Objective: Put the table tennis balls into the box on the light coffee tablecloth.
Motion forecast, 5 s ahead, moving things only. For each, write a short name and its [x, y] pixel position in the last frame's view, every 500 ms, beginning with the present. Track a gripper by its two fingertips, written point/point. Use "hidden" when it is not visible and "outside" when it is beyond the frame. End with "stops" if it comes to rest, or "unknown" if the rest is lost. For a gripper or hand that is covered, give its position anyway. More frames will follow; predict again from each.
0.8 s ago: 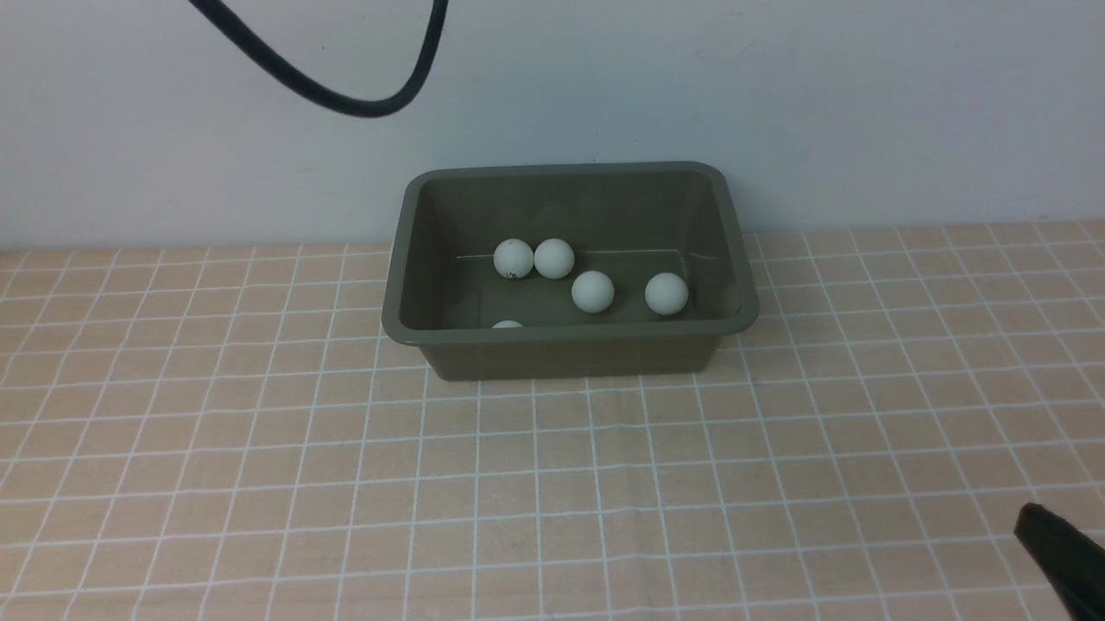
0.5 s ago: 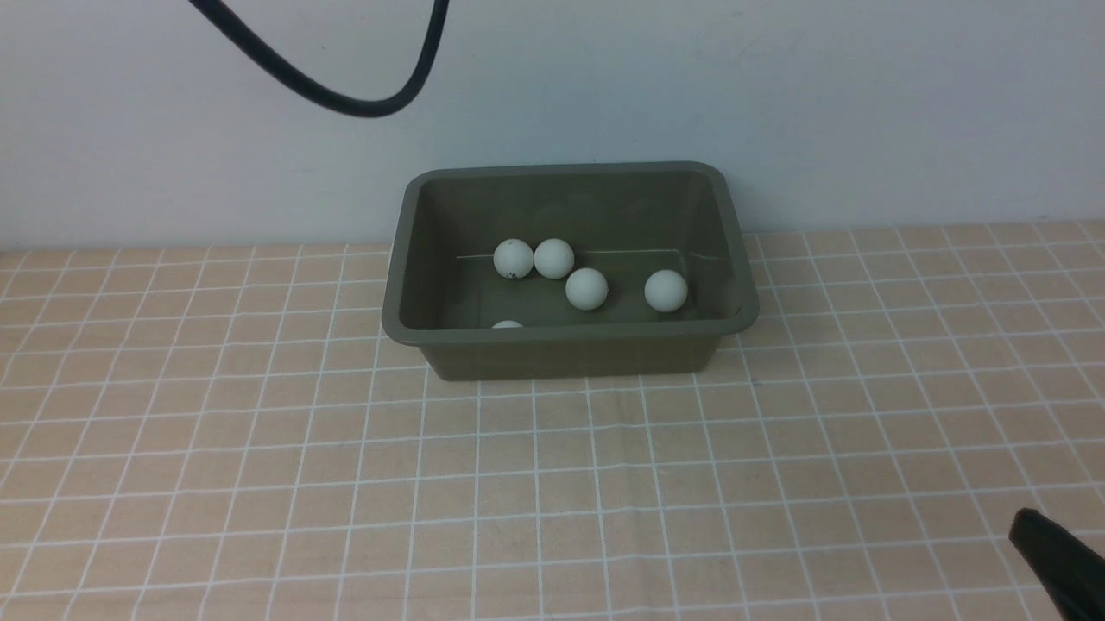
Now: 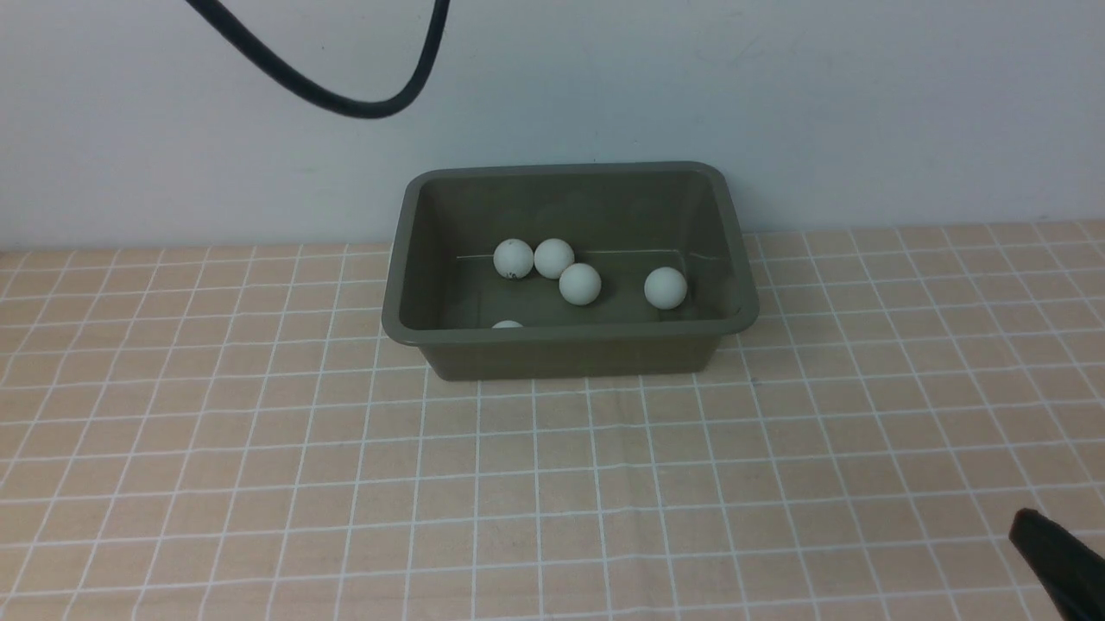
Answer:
robot's left gripper: outside outside outside outside outside outside outside [275, 47]/[322, 64] outside/[4, 319] outside outside
robot's right gripper: [1032, 521]/outside outside outside outside outside stops

